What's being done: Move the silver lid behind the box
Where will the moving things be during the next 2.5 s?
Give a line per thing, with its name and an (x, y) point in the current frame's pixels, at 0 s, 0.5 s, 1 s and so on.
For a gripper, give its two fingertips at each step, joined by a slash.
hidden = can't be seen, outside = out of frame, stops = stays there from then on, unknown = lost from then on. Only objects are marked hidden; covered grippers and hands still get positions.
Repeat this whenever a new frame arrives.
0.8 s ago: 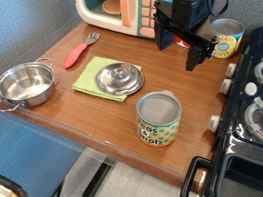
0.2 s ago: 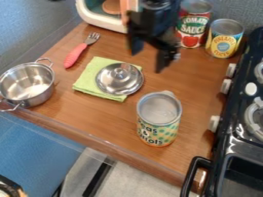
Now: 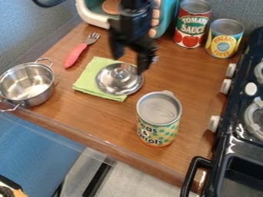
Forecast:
silver lid: (120, 79) (120, 79) (118, 76) (136, 58) (176, 66) (192, 88)
black robot gripper: (117, 59)/(140, 74) (105, 69)/(127, 83) (108, 71)/(121, 79) (130, 54)/(138, 58) (170, 63)/(178, 69) (186, 83)/(194, 89)

